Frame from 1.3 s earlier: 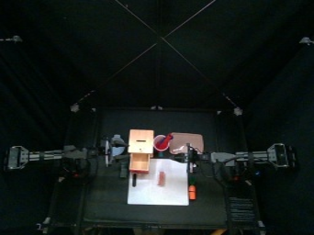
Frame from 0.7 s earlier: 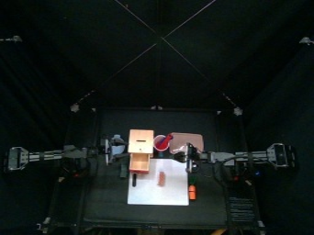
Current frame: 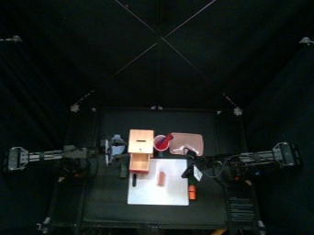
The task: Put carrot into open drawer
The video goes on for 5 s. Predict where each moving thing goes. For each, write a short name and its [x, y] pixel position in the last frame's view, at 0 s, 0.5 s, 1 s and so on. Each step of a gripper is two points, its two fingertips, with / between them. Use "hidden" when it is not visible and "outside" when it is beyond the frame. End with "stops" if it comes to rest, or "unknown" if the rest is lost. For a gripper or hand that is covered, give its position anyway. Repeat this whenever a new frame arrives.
orange toy carrot: [192, 188] [192, 188] [192, 188] [192, 188] [192, 188] [187, 188] [164, 159] [155, 158] [146, 157] [141, 163] [139, 166]
right gripper: [182, 177]/[183, 175] [191, 182]/[191, 178] [195, 188]/[194, 183] [194, 191]/[193, 186] [192, 193]/[190, 189] [186, 194]/[184, 190] [163, 165]/[161, 161] [153, 165]/[152, 161] [144, 164]/[143, 161] [138, 165]/[141, 159] [136, 167]/[140, 159]

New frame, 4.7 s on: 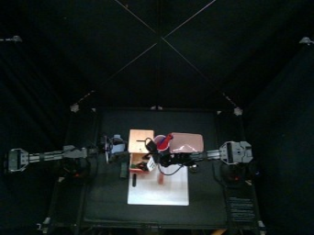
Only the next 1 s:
right gripper: [137, 166]/[142, 158] [135, 168]/[139, 160] [153, 168]/[155, 163]

